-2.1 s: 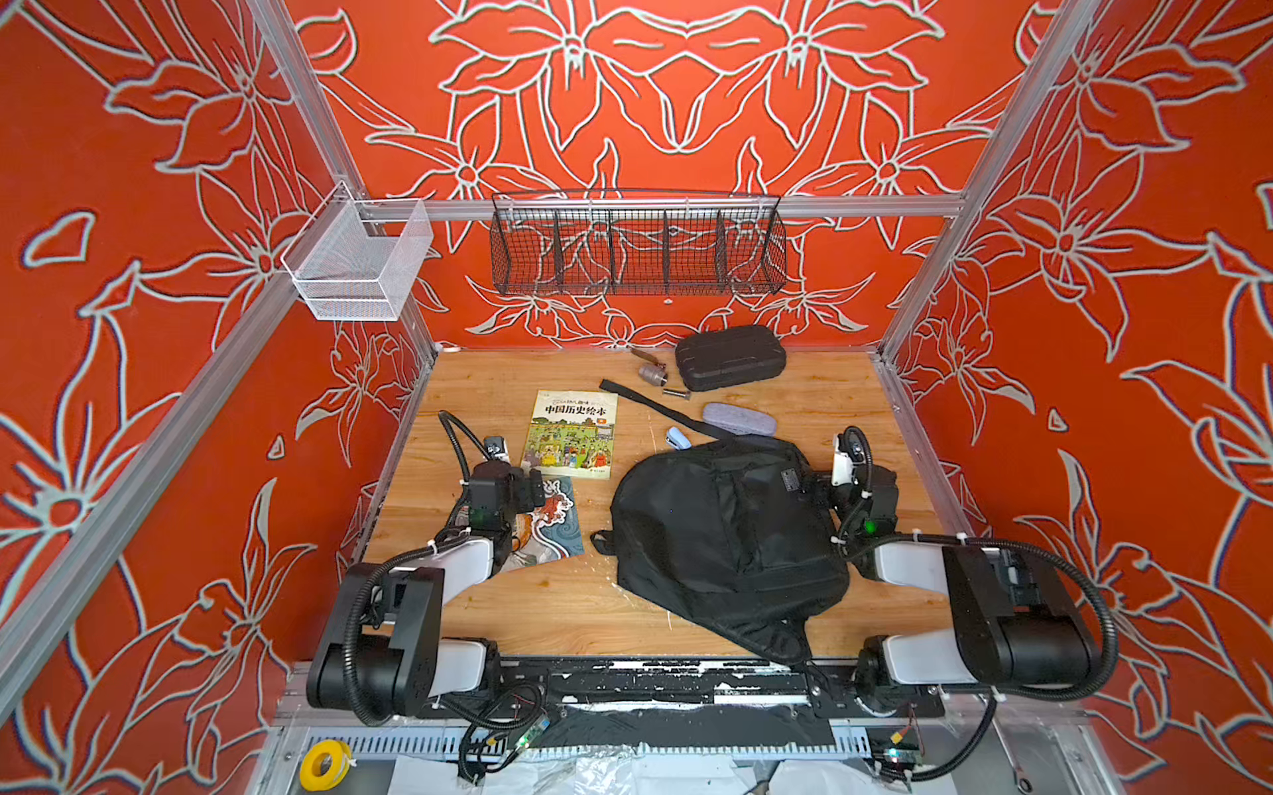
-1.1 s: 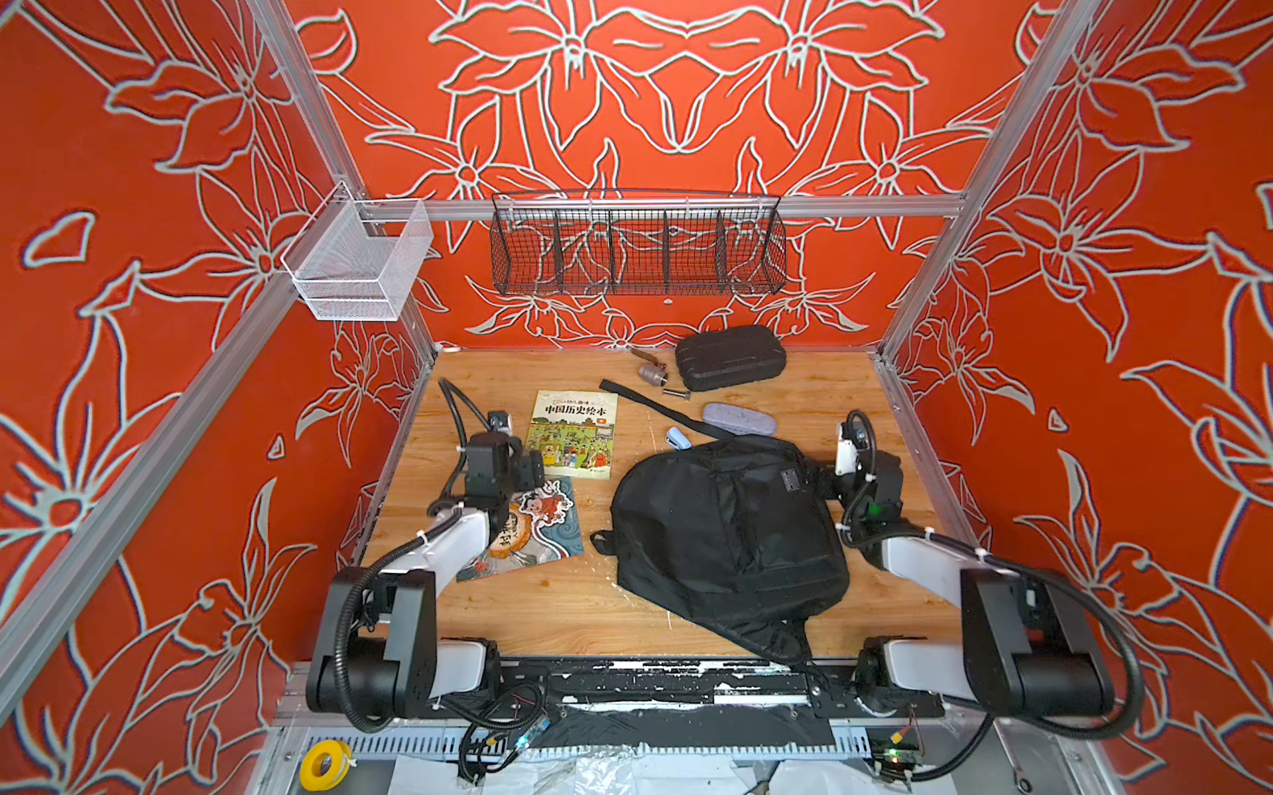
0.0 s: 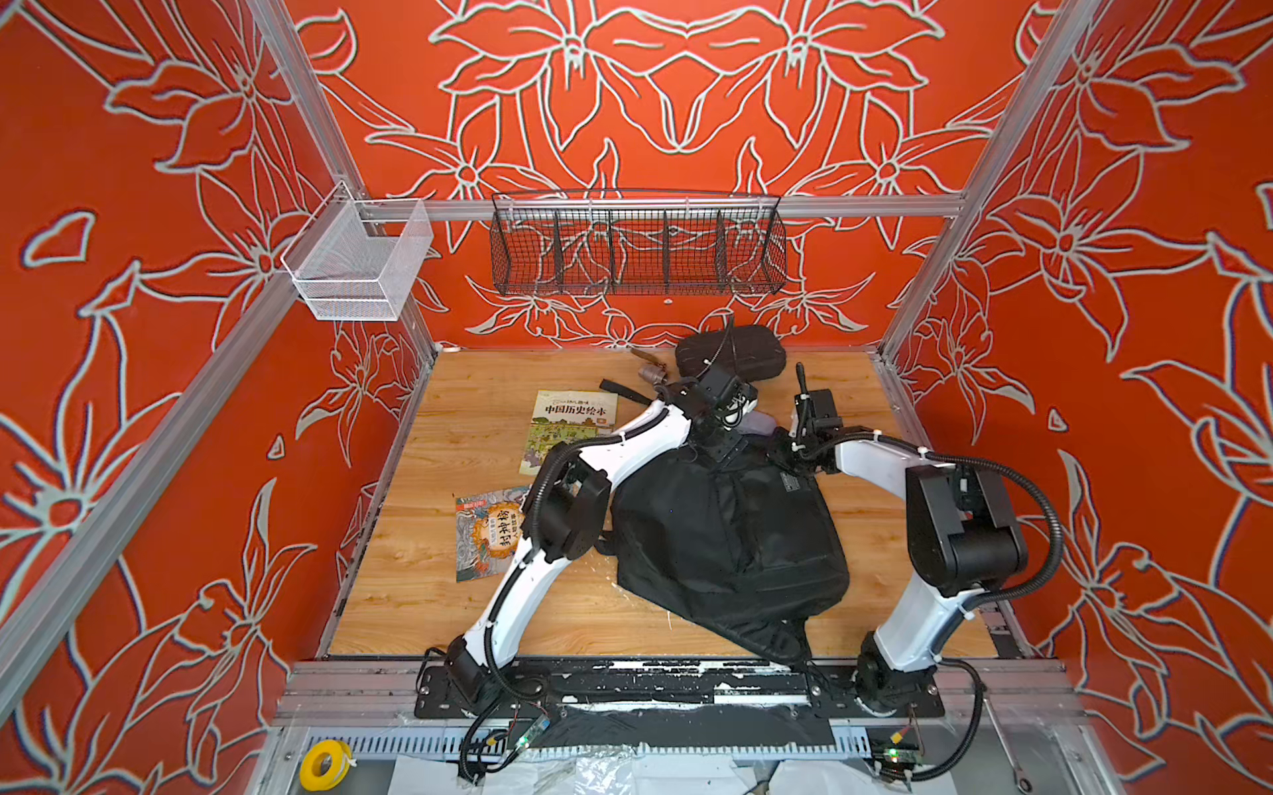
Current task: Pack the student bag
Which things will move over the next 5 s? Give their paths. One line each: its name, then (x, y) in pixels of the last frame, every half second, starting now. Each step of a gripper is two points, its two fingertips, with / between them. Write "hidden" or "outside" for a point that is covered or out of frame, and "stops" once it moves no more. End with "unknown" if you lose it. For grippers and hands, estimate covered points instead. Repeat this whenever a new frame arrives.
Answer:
black backpack: (728, 539) (728, 539) (727, 538) (725, 537) (721, 538) (720, 539) (719, 534) (723, 523) (738, 509) (749, 508) (749, 518)
left gripper: (740, 449)/(718, 463) (738, 450)/(725, 462) (726, 449)/(718, 454) (701, 442)/(695, 446) (697, 436)/(691, 440) (698, 434)/(692, 438) (699, 430)/(693, 434) (689, 428)/(683, 432) (662, 437)/(656, 443) (650, 464)/(644, 470) (658, 475)/(650, 482)
right gripper: (772, 447)/(778, 463) (772, 453)/(779, 467) (773, 457)/(777, 465) (773, 451)/(777, 460) (764, 428)/(768, 439) (748, 436)/(753, 446) (741, 446)/(747, 452) (751, 440)/(757, 446) (780, 432)/(785, 438) (799, 429)/(803, 434) (781, 430)/(785, 439)

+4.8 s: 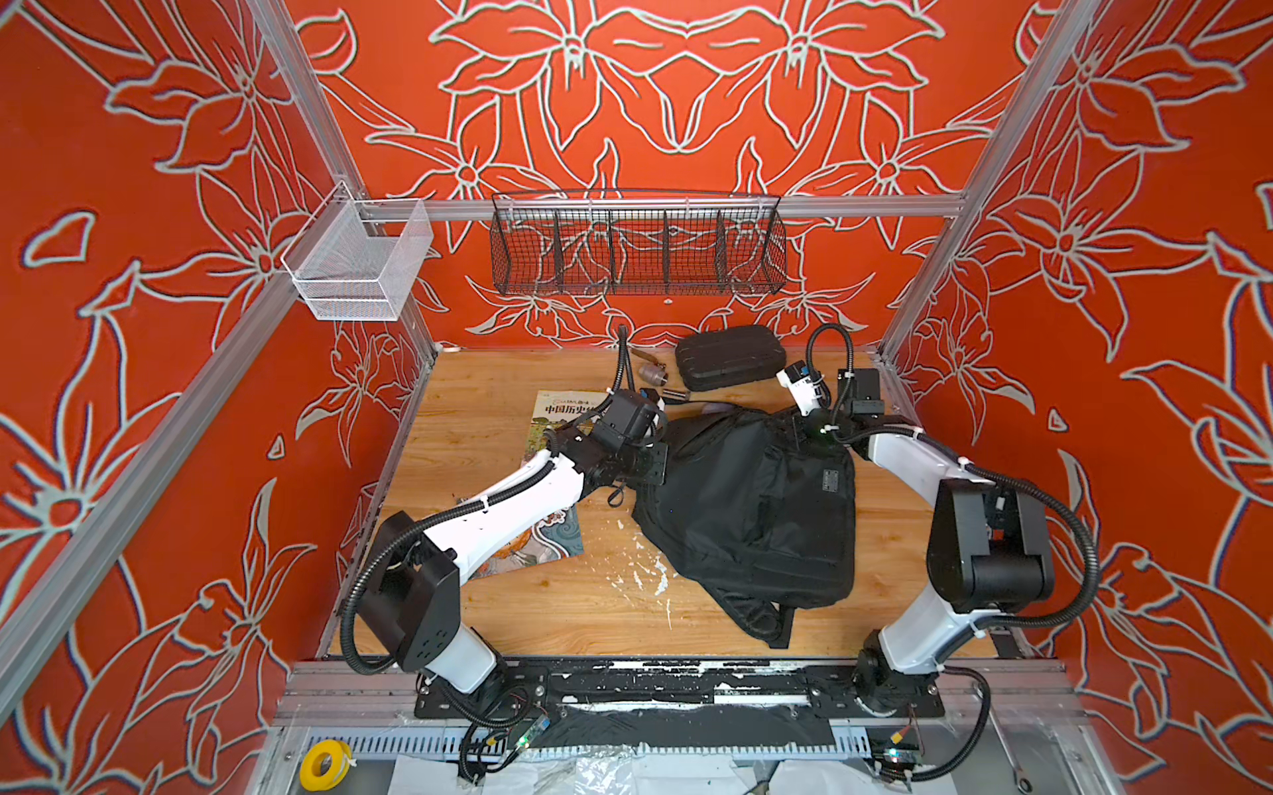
left gripper: (658, 477)/(652, 483) (658, 471)/(646, 481) (636, 433)/(631, 451) (652, 439)/(644, 455) (654, 444)/(644, 457) (652, 449)/(640, 459) (652, 437)/(642, 446) (659, 426)/(649, 436) (650, 439)/(640, 456) (638, 483)/(627, 497) (632, 499)/(622, 506)
right gripper: (796, 427)/(800, 433) (758, 435)/(764, 447) (688, 475)/(698, 487) (674, 479)/(686, 491) (667, 480)/(678, 492) (668, 489)/(676, 497) (671, 509)/(678, 516) (681, 529)/(687, 535) stops

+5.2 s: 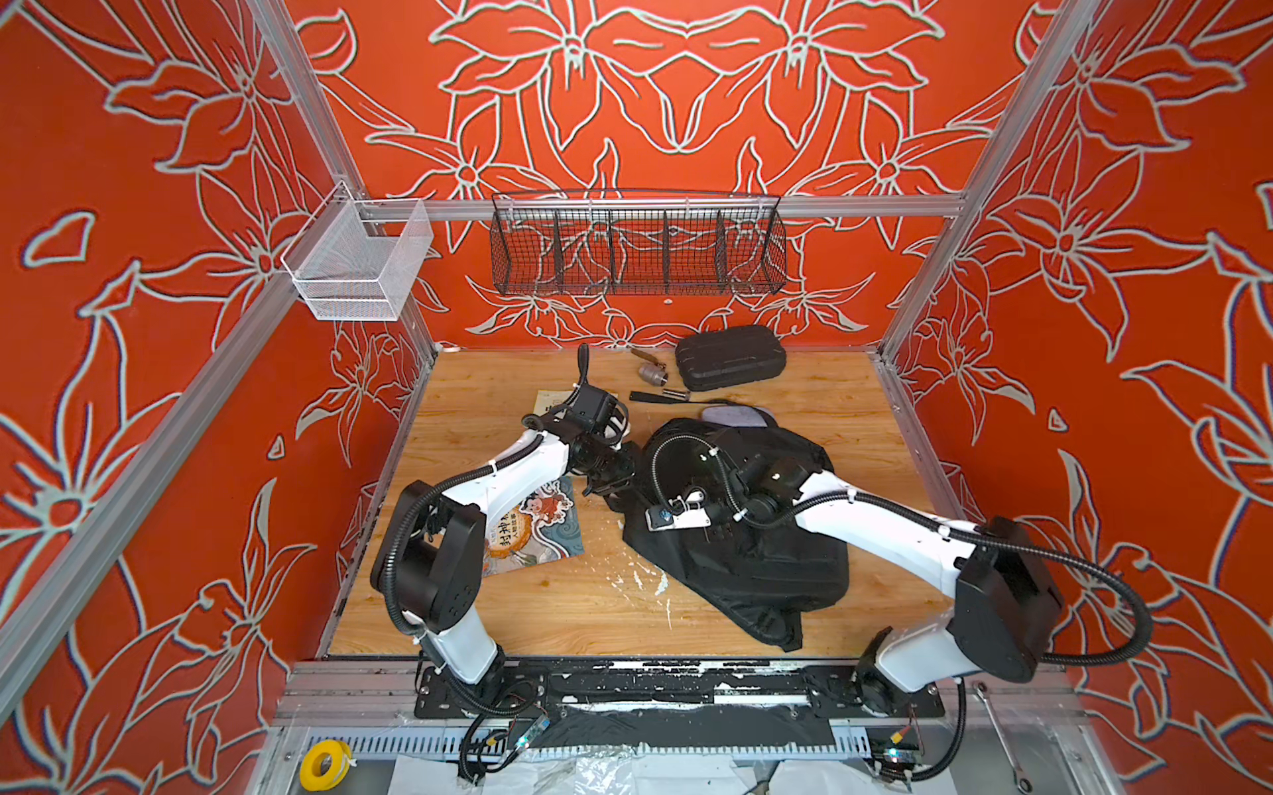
left gripper: (629, 495)/(621, 501) (610, 473)/(604, 479) (615, 484)/(608, 490) (625, 503)/(617, 509) (632, 511)/(625, 517) (638, 511)/(631, 518) (631, 496)/(623, 506) (576, 434)/(561, 452) (549, 423)/(527, 440) stops
right gripper: (690, 527)/(696, 533) (712, 542)/(718, 548) (709, 540)/(715, 546) (700, 535)/(706, 541) (710, 529)/(716, 536) (732, 522)/(738, 531) (730, 504)/(737, 515) (639, 446)/(650, 462) (584, 417)/(597, 436) (577, 421)/(586, 438) (592, 420)/(600, 436)

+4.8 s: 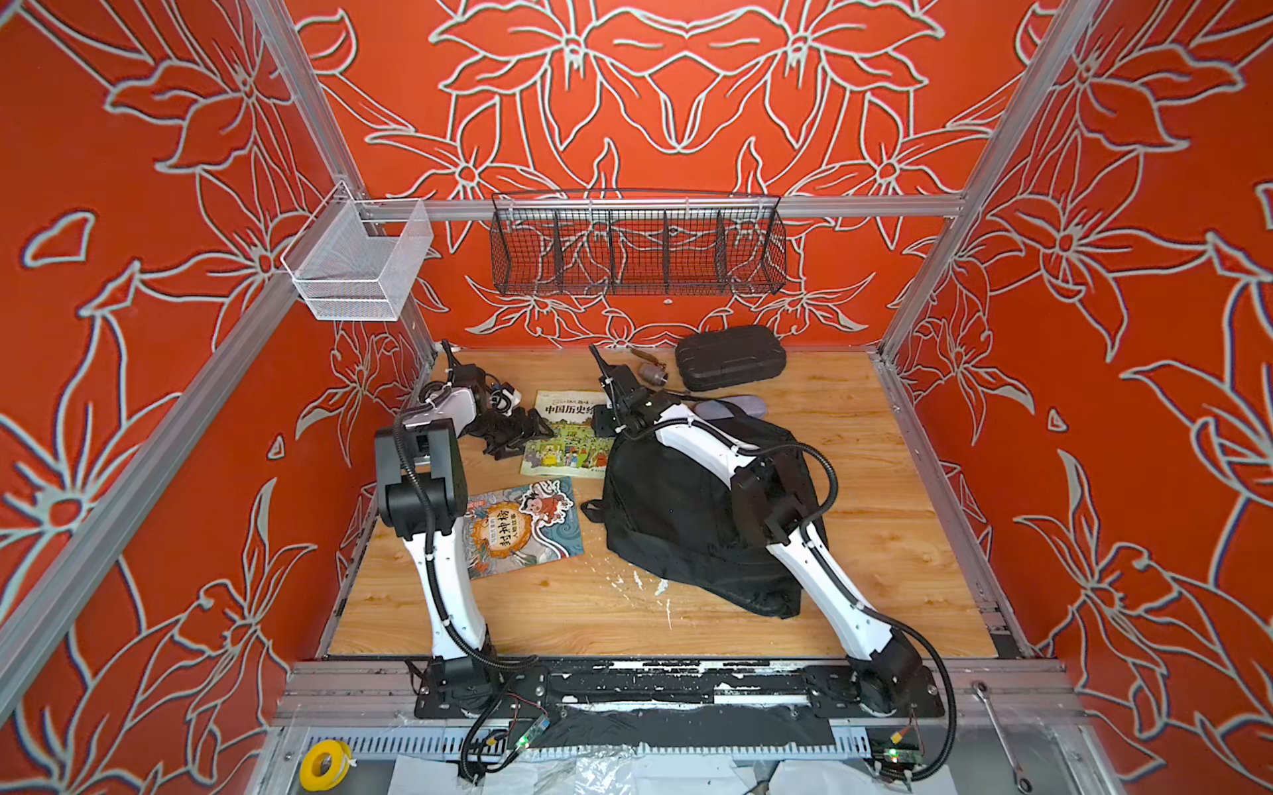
cream and green picture book: (569, 433) (571, 432) (560, 406) (545, 361) (555, 355) (574, 361) (596, 372) (617, 383) (613, 389) (597, 388) (545, 381)
left gripper: (555, 429)/(527, 445) (550, 435)/(534, 445) (544, 417)/(537, 423) (551, 382)/(547, 389) (568, 380)/(565, 389) (572, 379)/(568, 390) (565, 377)/(560, 391) (559, 376)/(552, 391) (573, 381)/(568, 388) (561, 382)/(559, 388) (516, 380)/(514, 386)
right gripper: (593, 419)/(601, 435) (590, 421)/(598, 436) (589, 406)/(600, 421) (583, 383)/(599, 405) (585, 375)/(600, 410) (604, 374)/(615, 409) (628, 383)/(635, 403) (653, 391)/(655, 398) (654, 397)/(656, 403) (660, 397)/(665, 416) (647, 461)/(658, 478)

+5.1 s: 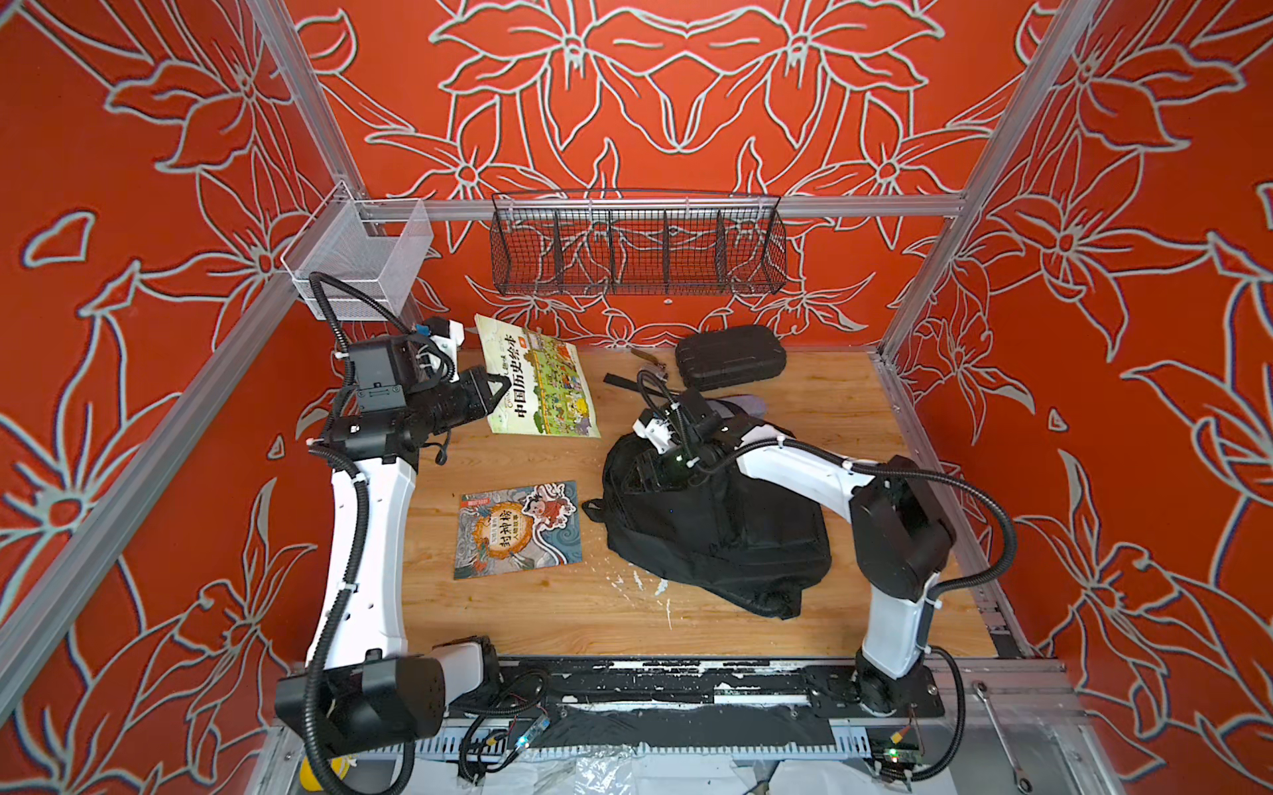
cream and green picture book: (537, 380) (534, 385) (540, 396) (558, 419) (578, 442) (624, 461) (669, 480) (686, 497) (686, 501) hidden hidden
left gripper: (509, 380)/(507, 386) (506, 384)/(504, 390) (513, 395)/(511, 401) (526, 417)/(524, 423) (542, 438)/(540, 444) (591, 452)/(589, 458) (639, 468)/(637, 474) (656, 481)/(652, 490) (620, 462)/(611, 484) (552, 507)/(530, 537) (537, 534)/(517, 563)
right gripper: (644, 471)/(656, 487) (633, 476)/(643, 490) (640, 472)/(646, 480) (663, 467)/(668, 475) (684, 462)/(688, 470) (676, 451)/(679, 459) (668, 441)/(670, 449) (671, 438)/(673, 446) (679, 446)/(682, 454) (603, 422)/(619, 437) (566, 454)/(581, 468)

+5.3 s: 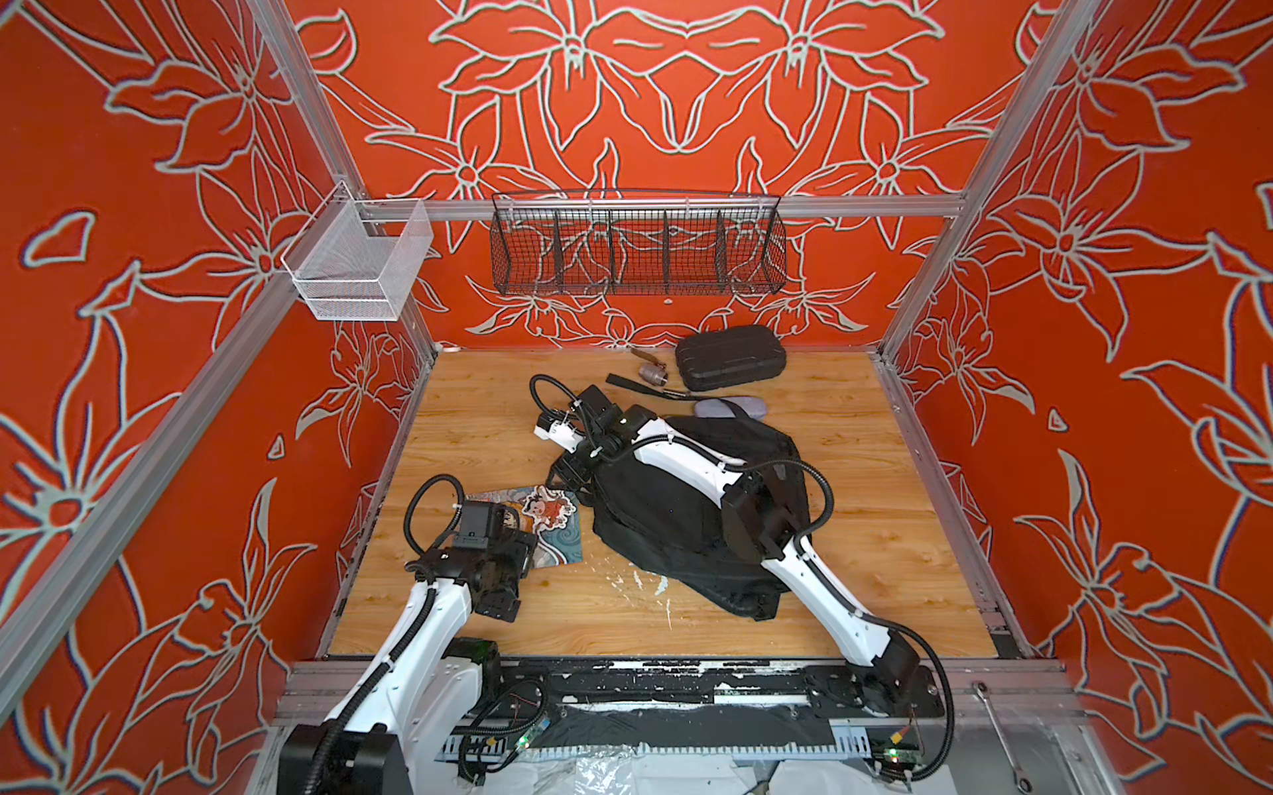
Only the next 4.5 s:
blue and orange picture book: (517, 529) (515, 515) (514, 501) (506, 450) (501, 383) (527, 356) (540, 353) (578, 367) (623, 386) (639, 399)
left gripper: (533, 547)/(515, 574) (531, 537)/(518, 556) (530, 527)/(522, 538) (526, 479)/(521, 487) (526, 414)/(523, 422) (549, 386)/(547, 394) (561, 386)/(559, 394) (559, 386)/(552, 401) (553, 388)/(541, 409) (579, 388)/(561, 411)
right gripper: (549, 475)/(563, 489) (555, 480)/(569, 492) (561, 485)/(574, 496) (565, 438)/(582, 453) (566, 374)/(587, 396) (565, 381)/(581, 407) (573, 372)/(590, 401) (608, 377)/(619, 396) (650, 386)/(652, 392) (672, 397)/(674, 403)

